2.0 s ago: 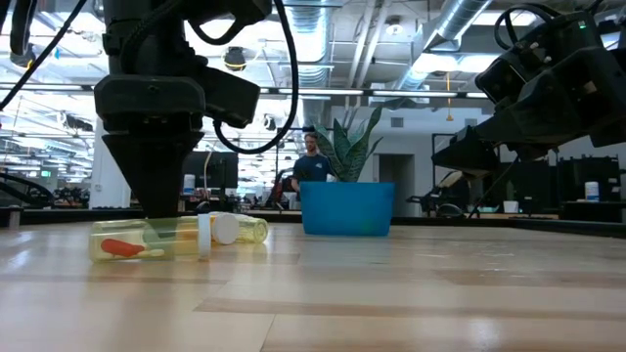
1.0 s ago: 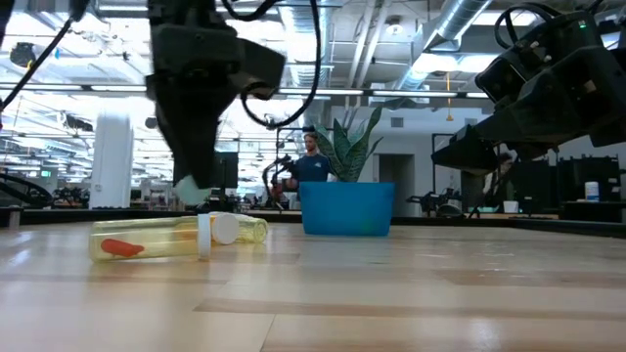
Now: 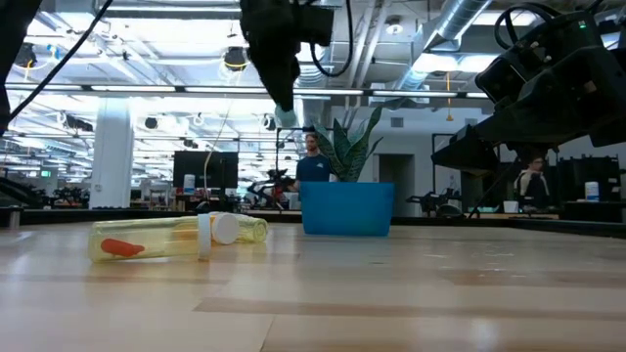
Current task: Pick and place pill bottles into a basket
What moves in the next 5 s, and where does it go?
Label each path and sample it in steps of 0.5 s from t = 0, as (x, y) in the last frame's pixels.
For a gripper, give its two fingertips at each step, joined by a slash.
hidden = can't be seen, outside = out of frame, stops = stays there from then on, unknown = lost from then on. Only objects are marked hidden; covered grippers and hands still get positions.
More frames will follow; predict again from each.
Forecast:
pale green pill bottle: (285, 115) (306, 143) hidden hidden hidden hidden hidden hidden hidden hidden hidden
robot's left gripper: (288, 119)/(285, 113) (309, 146)/(301, 143) (340, 172)/(335, 173) (344, 184)/(341, 185) (343, 191)/(341, 193) (341, 195)/(339, 200) (312, 165)/(302, 154) (244, 98)/(235, 71) (185, 161)/(160, 136) (156, 172)/(104, 132) (223, 148)/(136, 130)
robot's right gripper: (474, 134)/(433, 160) (474, 135)/(433, 161) (456, 148)/(425, 168) (445, 161)/(421, 177) (445, 163)/(421, 178) (446, 166)/(422, 180) (446, 166)/(422, 180) (444, 164)/(421, 179) (442, 158)/(420, 176) (436, 142)/(416, 166) (439, 140)/(419, 168)

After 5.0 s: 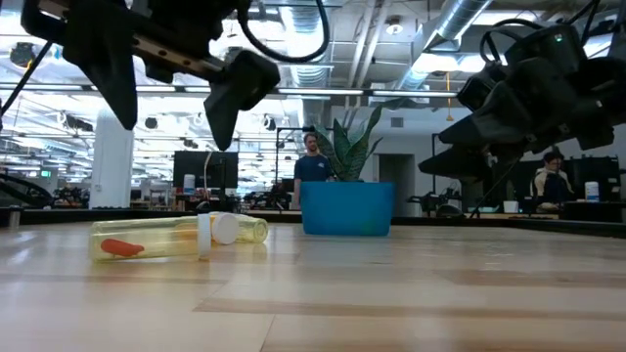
robot's left gripper: (223, 148)/(136, 130) (219, 171)/(115, 155) (233, 165)/(132, 143) (168, 170)/(32, 142) (215, 163)/(95, 159) (225, 160)/(108, 160) (222, 166)/(99, 166) (221, 180)/(95, 181) (213, 203)/(82, 204) (214, 218)/(83, 218) (214, 219)/(85, 219)
robot's right gripper: (439, 140)/(419, 168) (456, 143)/(431, 176) (469, 138)/(438, 175) (468, 139)/(438, 176) (469, 140)/(439, 177) (471, 148)/(442, 185) (472, 149)/(443, 185) (472, 149)/(442, 185) (474, 156)/(445, 191) stops

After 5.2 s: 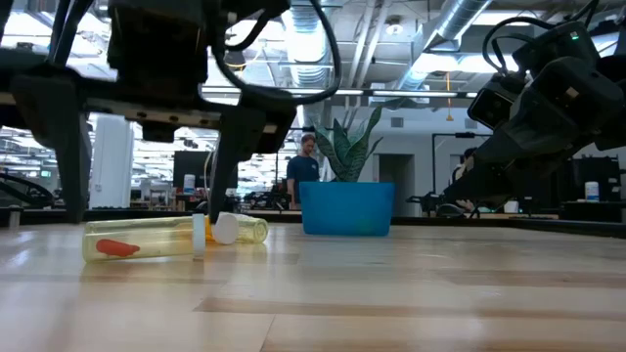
yellow bottle with red pills: (144, 240) (142, 240) (145, 240) (149, 240) (155, 240) (162, 241) (161, 241) (156, 241) (177, 223) (239, 179) (290, 141)
robot's left gripper: (211, 224)/(81, 225) (207, 235)/(77, 239) (214, 237)/(91, 237) (215, 237)/(92, 238) (229, 235)/(107, 243) (221, 263)/(92, 268) (218, 260)/(80, 263) (220, 259)/(82, 262) (212, 258)/(94, 259) (270, 204)/(172, 203) (355, 112)/(321, 112)

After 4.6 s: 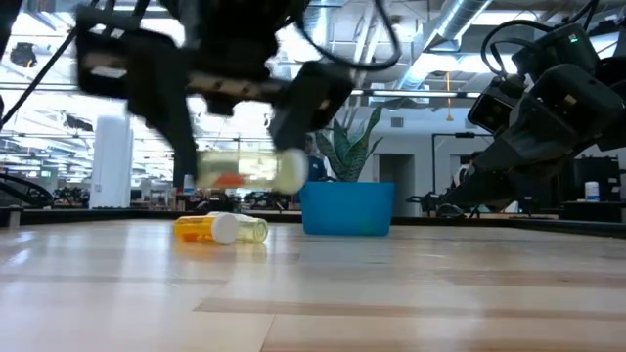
yellow bottle with red pills: (251, 170) (299, 134) (337, 106) hidden hidden hidden hidden hidden hidden hidden hidden
robot's left gripper: (296, 184)/(207, 183) (359, 108)/(333, 110) (353, 122)/(352, 125) (361, 166)/(361, 168) (362, 176)/(364, 178) (362, 175)/(361, 182) (339, 161)/(334, 162) (276, 102)/(258, 60) (247, 11)/outside outside (217, 84)/(182, 64)
robot's right gripper: (475, 168)/(449, 201) (476, 168)/(449, 201) (484, 185)/(458, 215) (493, 201)/(464, 225) (497, 206)/(468, 230) (497, 206)/(468, 230) (497, 206)/(468, 230) (494, 202)/(466, 227) (467, 150)/(442, 187) (462, 139)/(439, 180) (465, 148)/(442, 187)

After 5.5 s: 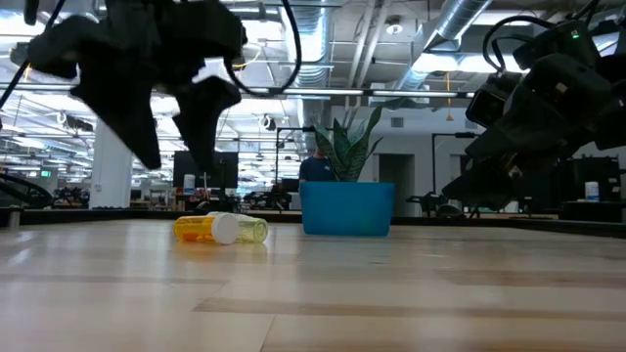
orange pill bottle: (205, 229) (205, 229) (205, 229) (205, 229) (205, 229) (205, 229) (203, 229) (201, 229) (196, 229) (204, 223) (272, 161)
robot's left gripper: (209, 169)/(161, 169) (226, 183)/(177, 188) (223, 200)/(171, 208) (224, 202)/(174, 210) (222, 204)/(171, 211) (225, 218)/(173, 228) (217, 219)/(189, 225) (215, 220)/(193, 224) (217, 230)/(195, 236) (217, 231)/(200, 235) (263, 179)/(252, 182)

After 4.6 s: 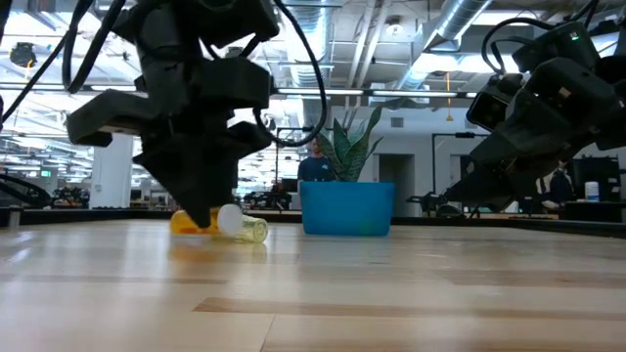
orange pill bottle: (206, 221) (289, 146) (328, 131) (338, 156) (344, 171) hidden hidden hidden hidden hidden hidden
blue basket: (346, 208) (346, 208) (346, 208) (346, 208) (346, 208) (346, 208) (345, 208) (337, 208) (331, 208) stops
robot's left gripper: (224, 225)/(209, 228) (289, 156)/(280, 159) (357, 102)/(360, 101) (354, 130)/(361, 125) (349, 171)/(357, 169) (358, 164)/(369, 161) (355, 173)/(365, 170) (327, 189)/(319, 190) (322, 178)/(310, 189) (315, 133)/(300, 148) (277, 101)/(253, 97)
robot's right gripper: (471, 161)/(447, 197) (471, 161)/(446, 196) (469, 157)/(443, 191) (470, 158)/(444, 192) (484, 161)/(452, 196) (483, 162)/(452, 196) (487, 170)/(456, 203) (487, 170)/(455, 202) (487, 170)/(455, 202) (481, 172)/(452, 202) (480, 174)/(452, 203)

